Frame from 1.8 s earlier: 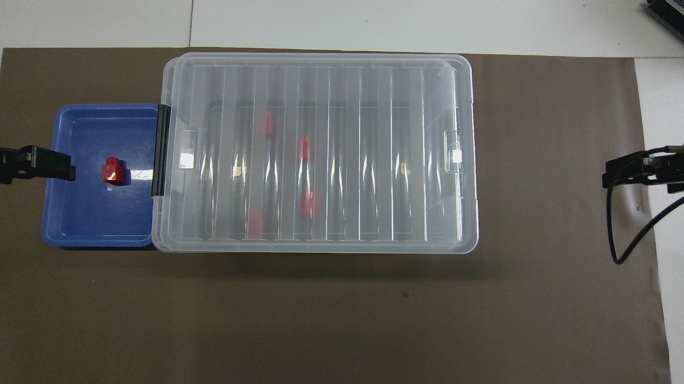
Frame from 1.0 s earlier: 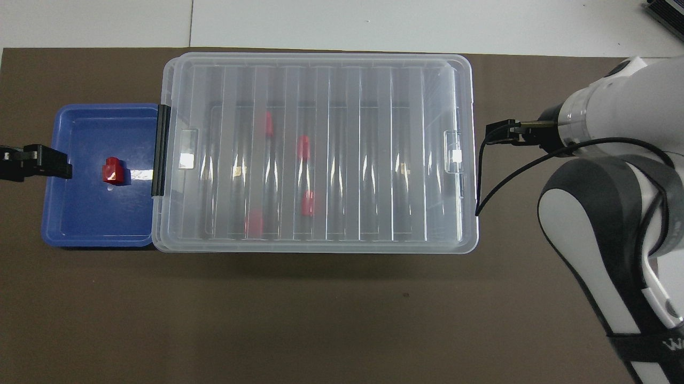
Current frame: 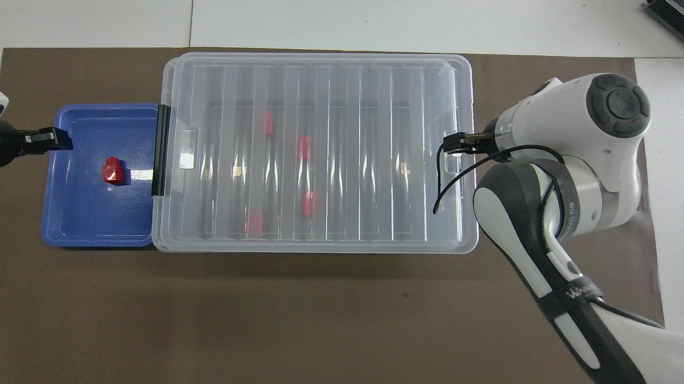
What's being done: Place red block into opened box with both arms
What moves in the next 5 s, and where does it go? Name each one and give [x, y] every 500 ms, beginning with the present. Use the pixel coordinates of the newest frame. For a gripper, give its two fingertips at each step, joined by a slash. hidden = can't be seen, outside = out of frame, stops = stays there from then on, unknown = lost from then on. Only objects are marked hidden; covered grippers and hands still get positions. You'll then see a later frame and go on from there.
clear plastic lid: [321, 153] [338, 153] [358, 153] [381, 153] [399, 153] [410, 153] [421, 154] [425, 154] stops
red block: [113, 171] [113, 171] [113, 171] [113, 171] [113, 171] [113, 171] [113, 171] [114, 171] [111, 169] [94, 163] [134, 150]
robot's left gripper: [64, 141]/[36, 146] [92, 143]/[67, 148] [106, 152]/[83, 156] [117, 153]/[96, 158] [119, 153]/[92, 158] [122, 157]/[95, 162] [124, 160]/[98, 165] [119, 161]/[105, 164] [117, 159]/[103, 161] [81, 148]/[64, 150] [99, 142]/[80, 147]
robot's right gripper: [493, 149]/[451, 148] [518, 148]/[475, 145] [546, 149]/[502, 146] [566, 151]/[522, 148] [588, 155]/[542, 151] [602, 156]/[556, 152] [615, 158]/[567, 154] [623, 158]/[574, 155] [630, 155]/[579, 151] [672, 178]/[614, 171] [674, 192]/[616, 182]

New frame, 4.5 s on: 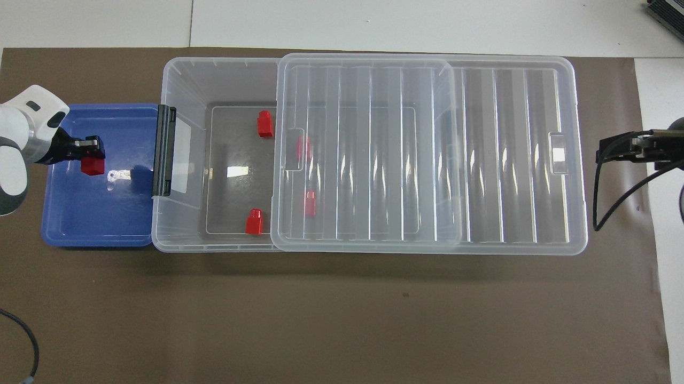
red block: [93, 163] [136, 150] [177, 142] [209, 146] [229, 153] [243, 160] stops
robot's left gripper: [78, 148]/[61, 150] [104, 141]/[85, 146] [185, 122]/[168, 130] [216, 134]/[200, 140] [239, 142]/[225, 146] [246, 150]/[233, 154] [247, 152]/[233, 156] [253, 149]/[224, 159] [257, 151]/[225, 164] [245, 151]/[210, 166] [225, 143]/[181, 162]
robot's right gripper: [674, 180]/[615, 173] [674, 192]/[616, 182] [654, 188]/[595, 181] [654, 192]/[595, 184] [653, 192]/[595, 184] [656, 191]/[598, 182] [644, 191]/[592, 184] [634, 184]/[626, 183] [640, 166]/[639, 166] [606, 153]/[606, 153] [587, 147]/[586, 147]

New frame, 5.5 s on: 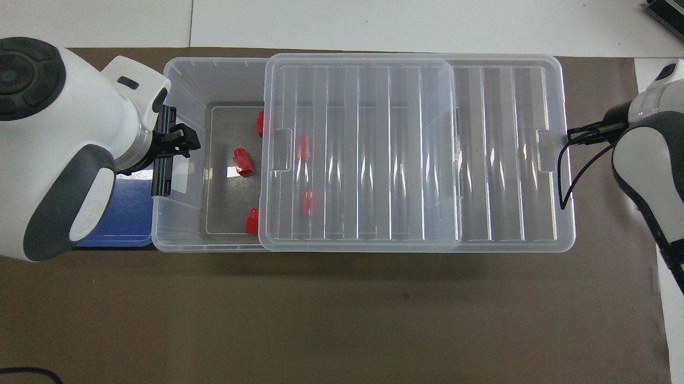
clear plastic lid: [416, 153] [378, 153] [350, 153] [335, 153] [330, 153] [326, 153] stops
robot's left gripper: [184, 150]/[131, 167] [80, 165]/[15, 178] [62, 180]/outside [56, 190]/outside [74, 192]/[15, 202] [75, 179]/[17, 189] [80, 175]/[23, 184] [78, 173]/[21, 183] [79, 172]/[22, 182] [79, 163]/[22, 172] [65, 164]/[4, 171]
robot's right gripper: [566, 141]/[566, 141] [528, 138]/[527, 138] [502, 141]/[501, 141] [489, 143]/[489, 144] [482, 145]/[482, 145] [474, 148]/[474, 148] [491, 145]/[491, 145] [562, 151]/[535, 151] [660, 184]/[600, 177] [659, 188]/[599, 183] [659, 188]/[599, 184]

